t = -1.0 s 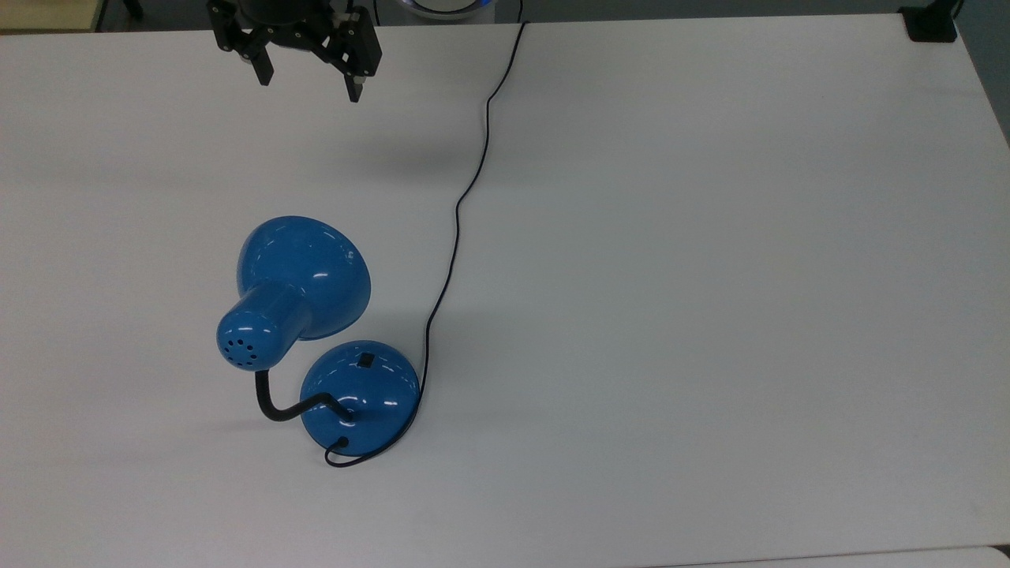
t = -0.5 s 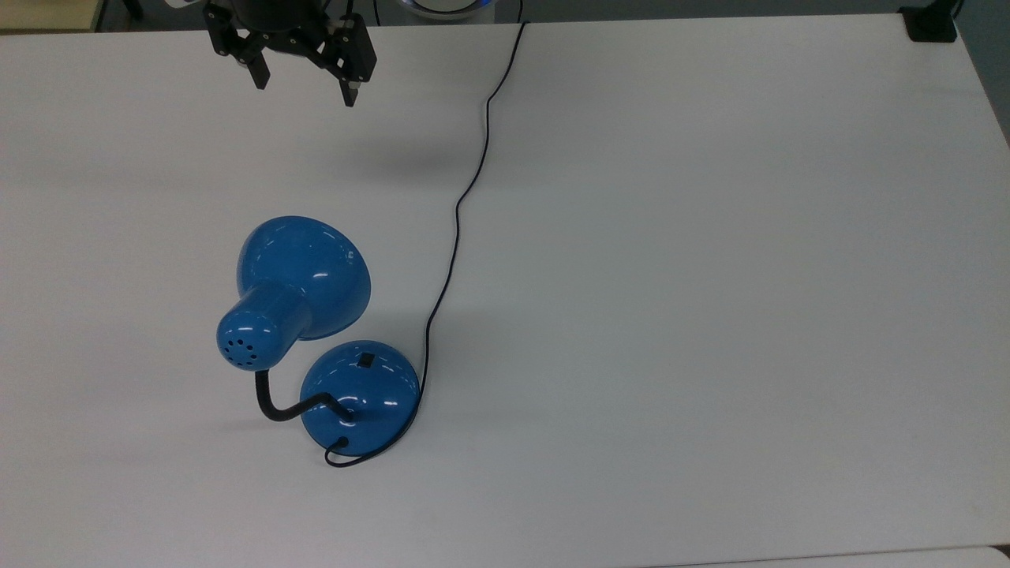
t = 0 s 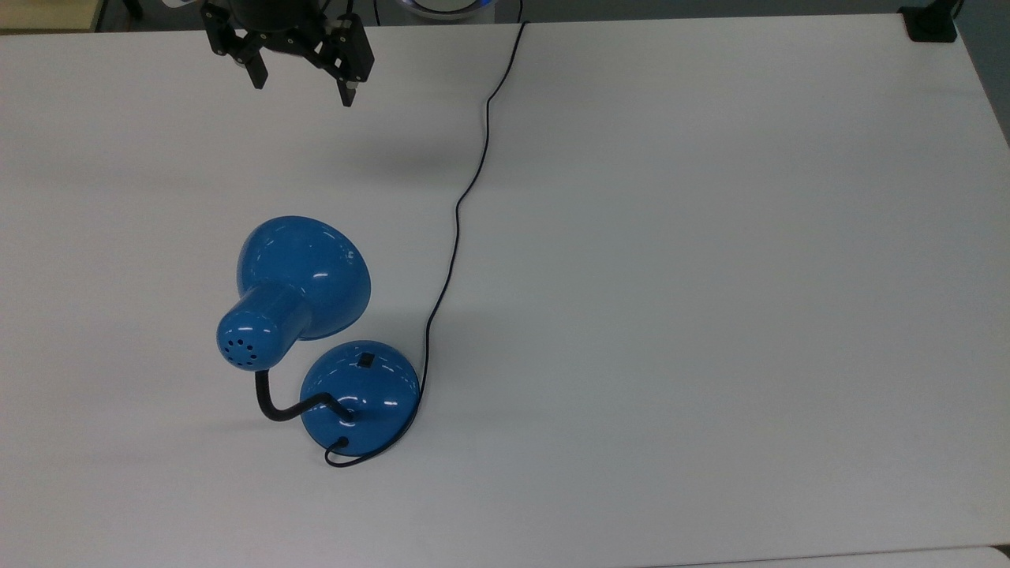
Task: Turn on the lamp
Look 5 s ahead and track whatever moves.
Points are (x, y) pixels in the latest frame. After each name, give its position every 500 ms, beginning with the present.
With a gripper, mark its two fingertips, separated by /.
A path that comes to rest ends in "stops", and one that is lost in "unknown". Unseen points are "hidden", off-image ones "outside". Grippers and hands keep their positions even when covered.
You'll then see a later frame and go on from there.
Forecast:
gripper: (267, 85)/(346, 100) (280, 96)/(358, 110) (297, 112)/(347, 114) (337, 193)/(337, 193) (364, 289)/(365, 289) (375, 347)/(375, 347) (375, 366)/(375, 366) (363, 371)/(364, 371) stops

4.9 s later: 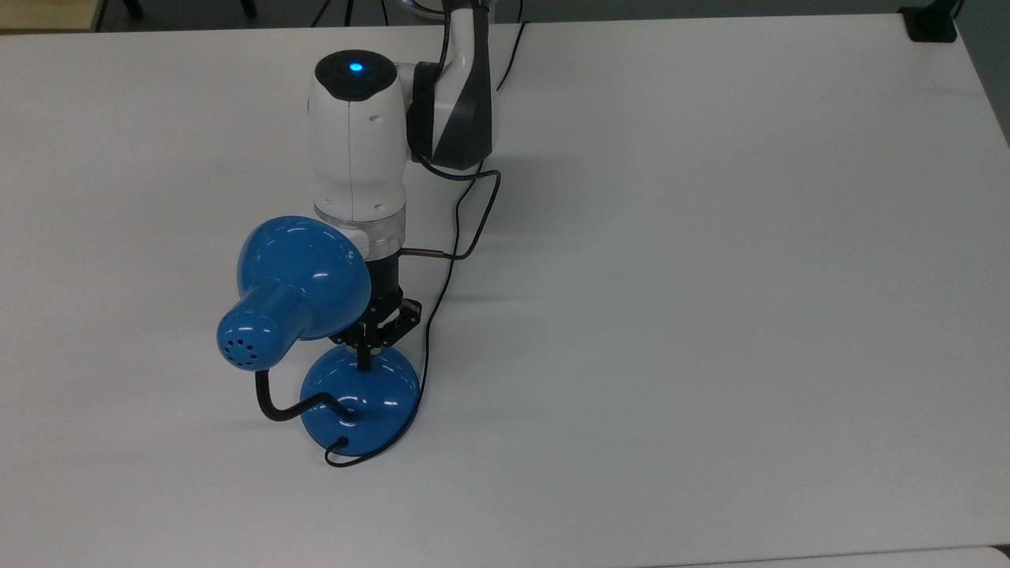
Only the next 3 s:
gripper: (365, 369)/(366, 369) (365, 369)/(366, 369) (365, 370)/(366, 370) (366, 371)/(366, 371) (373, 343)/(374, 343) (366, 210)/(394, 211) (318, 86)/(396, 92)

